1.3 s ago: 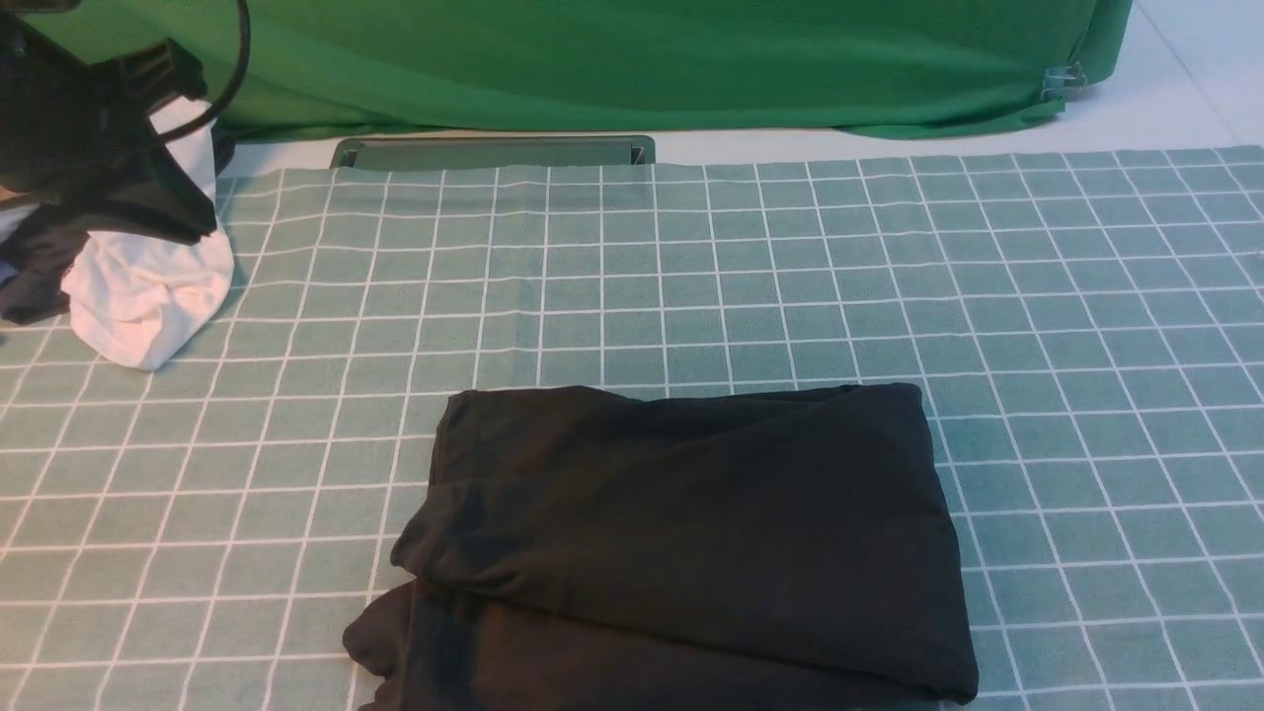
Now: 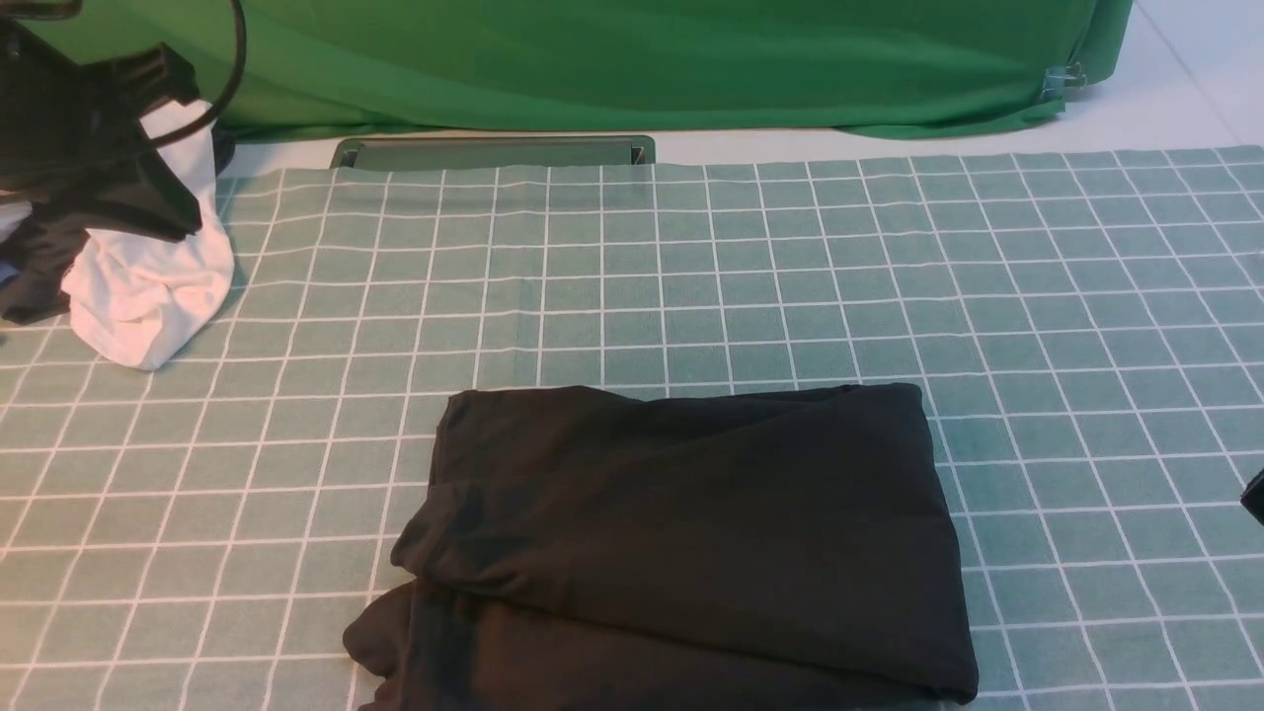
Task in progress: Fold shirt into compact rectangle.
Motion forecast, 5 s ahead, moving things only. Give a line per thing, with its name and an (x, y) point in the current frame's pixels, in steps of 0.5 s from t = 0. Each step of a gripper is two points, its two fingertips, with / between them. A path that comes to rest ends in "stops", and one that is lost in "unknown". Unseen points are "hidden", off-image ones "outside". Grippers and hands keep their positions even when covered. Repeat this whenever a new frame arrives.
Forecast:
robot's left gripper: (182, 218)/(185, 217) (190, 223)/(192, 221) (183, 252)/(185, 251) (167, 244)/(170, 243) (165, 455)/(168, 454) (201, 526)/(204, 526) (66, 423)/(70, 423) outside (28, 597)/(31, 596) (60, 618)/(64, 618) (61, 618)/(64, 618)

